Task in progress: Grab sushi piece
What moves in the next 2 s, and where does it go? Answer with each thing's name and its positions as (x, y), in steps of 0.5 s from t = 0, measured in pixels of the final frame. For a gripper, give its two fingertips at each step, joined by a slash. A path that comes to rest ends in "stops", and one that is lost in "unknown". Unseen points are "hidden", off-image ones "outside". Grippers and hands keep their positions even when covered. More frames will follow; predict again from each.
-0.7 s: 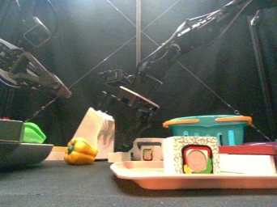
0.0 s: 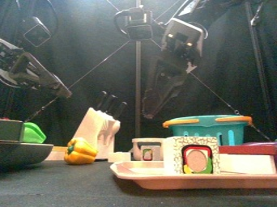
right gripper: (145, 116)/(150, 118) (162, 120)/(171, 117) (172, 129)/(182, 125) (175, 143)/(186, 146) (177, 153)/(184, 157)

